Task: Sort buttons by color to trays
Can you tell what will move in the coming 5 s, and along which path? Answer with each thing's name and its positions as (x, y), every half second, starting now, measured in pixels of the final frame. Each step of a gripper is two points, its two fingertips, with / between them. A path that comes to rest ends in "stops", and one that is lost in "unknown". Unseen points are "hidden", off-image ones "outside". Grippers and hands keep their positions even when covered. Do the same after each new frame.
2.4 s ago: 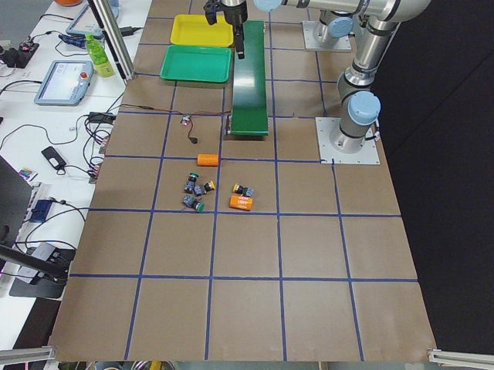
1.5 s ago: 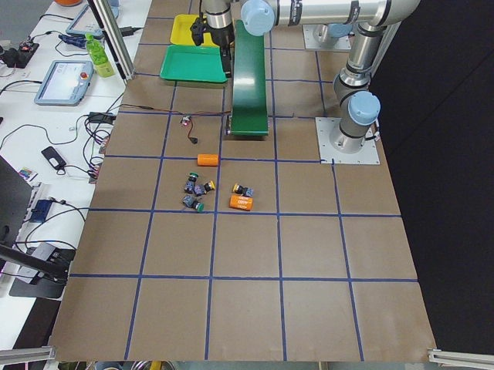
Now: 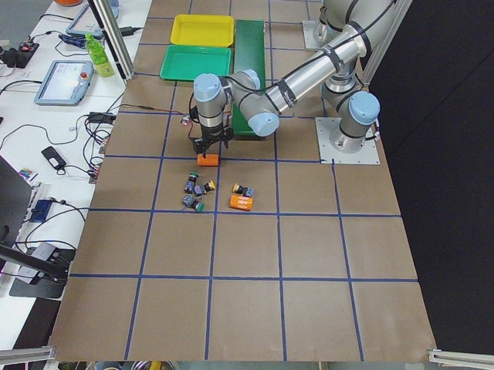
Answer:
plain orange cylinder: (208, 160) (208, 160) (208, 160) (208, 160) (207, 160) (207, 160) (206, 160) (206, 160) (207, 161) (209, 157) (216, 143)
robot's left gripper: (206, 156)/(226, 147) (206, 155)/(228, 152) (205, 156)/(227, 154) (202, 158)/(223, 157) (201, 158)/(222, 158) (199, 158)/(220, 159) (197, 157)/(218, 158) (196, 158)/(217, 159) (197, 159)/(217, 159) (198, 159)/(217, 159) (203, 148)/(222, 143)

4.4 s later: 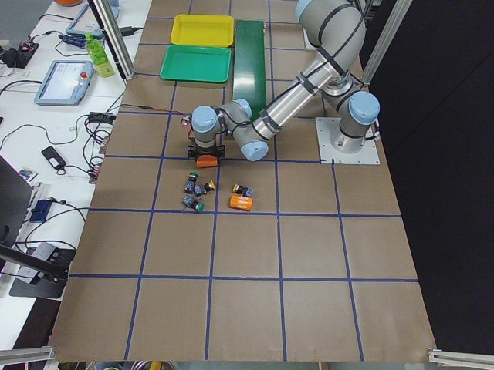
plain orange cylinder: (207, 161) (214, 147) (223, 133) (238, 119) (248, 108) (250, 105) (252, 102) hidden hidden hidden (249, 92)
robot's left gripper: (198, 160)/(218, 159) (200, 152)/(219, 149) (214, 136)/(230, 126) (235, 122)/(243, 106) (248, 114)/(250, 99) (253, 110)/(252, 95) (250, 109)/(250, 93) (228, 122)/(228, 105) (203, 151)/(206, 132) (185, 175)/(191, 156) (182, 187)/(189, 168)
robot's right gripper: outside outside outside outside outside outside outside outside (254, 20)/(255, 9) (257, 29)/(258, 19) (255, 29)/(255, 19)

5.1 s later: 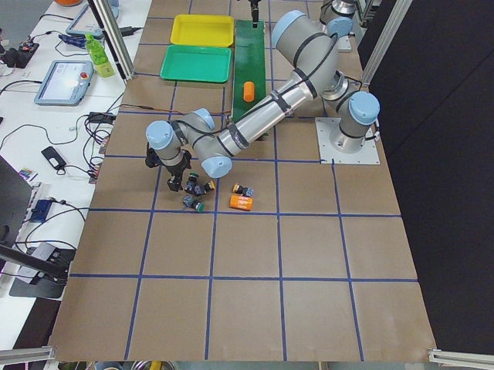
plain orange cylinder: (249, 92) (249, 89) (249, 86) hidden hidden hidden hidden hidden (249, 71) (249, 68) (249, 66)
green push button: (191, 183) (191, 183) (191, 183) (201, 164) (215, 139) (230, 114) (238, 105) (243, 103) (246, 103) hidden hidden
robot's left gripper: (182, 188)/(189, 169) (184, 190)/(192, 170) (189, 191)/(196, 171) (191, 188)/(197, 172) (201, 165)/(204, 149) (229, 121)/(228, 106) (251, 102)/(250, 90) (252, 106)/(252, 93) (246, 107)/(247, 92) (229, 120)/(229, 103) (197, 157)/(202, 139)
robot's right gripper: (255, 29)/(254, 19) (259, 28)/(250, 19) (260, 26)/(245, 21) (262, 27)/(246, 25) (264, 28)/(248, 27) stops

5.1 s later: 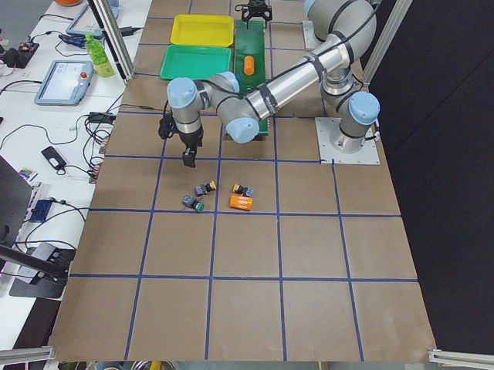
plain orange cylinder: (249, 66) (249, 63) (249, 60) (249, 58) (249, 56) (249, 54) (249, 52) hidden hidden hidden hidden
green push button: hidden hidden (248, 90) (248, 87) (248, 85) (248, 82) (248, 79) hidden hidden hidden hidden
green push button: (193, 203) (193, 203) (193, 203) (193, 203) (194, 199) (196, 196) (198, 190) (215, 156) (232, 121) (246, 98) (249, 104)
robot's left gripper: (194, 164)/(200, 145) (192, 199)/(200, 179) (192, 210)/(200, 190) (190, 214)/(201, 195) (189, 215)/(198, 198) (191, 209)/(196, 201) (197, 189)/(202, 181) (221, 141)/(223, 133) (235, 109)/(235, 101) (249, 102)/(247, 95) (251, 105)/(250, 98)

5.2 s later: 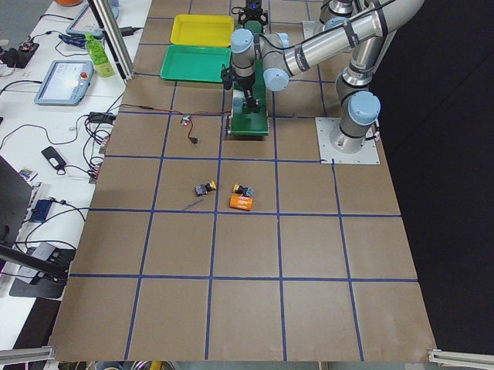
green push button: hidden hidden (248, 63) (248, 62) (248, 60) (248, 58) (248, 55) (248, 53) hidden hidden hidden
green push button: (251, 106) hidden hidden hidden hidden (251, 89) (251, 86) (252, 83) hidden hidden hidden
yellow push button: (205, 188) (205, 188) (205, 188) (205, 188) (205, 188) (206, 182) (208, 169) (211, 157) (230, 128) (248, 104) (253, 98)
robot's left gripper: (251, 107)/(248, 96) (239, 114)/(234, 99) (215, 153)/(213, 135) (202, 184)/(200, 164) (201, 194)/(200, 175) (204, 194)/(204, 181) (206, 187)/(206, 179) (209, 165)/(210, 157) (233, 122)/(233, 115) (250, 101)/(251, 94) (254, 104)/(255, 97)
robot's right gripper: (262, 34)/(245, 33) (261, 34)/(245, 33) (261, 34)/(245, 33) (262, 34)/(245, 34) (261, 34)/(245, 33) (261, 33)/(245, 32) (261, 38)/(245, 37) (258, 43)/(242, 43) stops

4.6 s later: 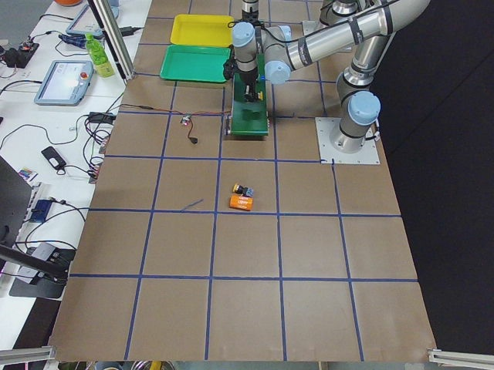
green push button: hidden hidden hidden hidden hidden (251, 67) (251, 65) (251, 62) (251, 59) (251, 57) (251, 55)
yellow push button: (254, 96) (253, 99) (252, 101) (252, 98) (252, 95) (252, 92) (252, 90) (252, 87) (252, 84) (252, 82) hidden
orange cylinder with white print: (241, 203) (241, 203) (241, 203) (241, 203) (241, 203) (241, 203) (241, 203) (241, 203) (241, 205) (241, 208) (242, 185)
robot's left gripper: (252, 101)/(254, 95) (252, 104)/(253, 98) (244, 109)/(247, 94) (243, 141)/(245, 125) (246, 170)/(251, 152) (239, 186)/(247, 169) (236, 199)/(246, 182) (233, 209)/(243, 191) (230, 211)/(240, 194) (234, 212)/(240, 200) (236, 200)/(241, 190)
robot's right gripper: (258, 44)/(242, 44) (254, 46)/(245, 46) (248, 44)/(242, 43) (228, 37)/(222, 36) (215, 42)/(207, 40) (221, 36)/(205, 33) (240, 24)/(223, 22) (258, 29)/(241, 27) (257, 32)/(243, 26) (252, 32)/(246, 22) (248, 33)/(247, 22)

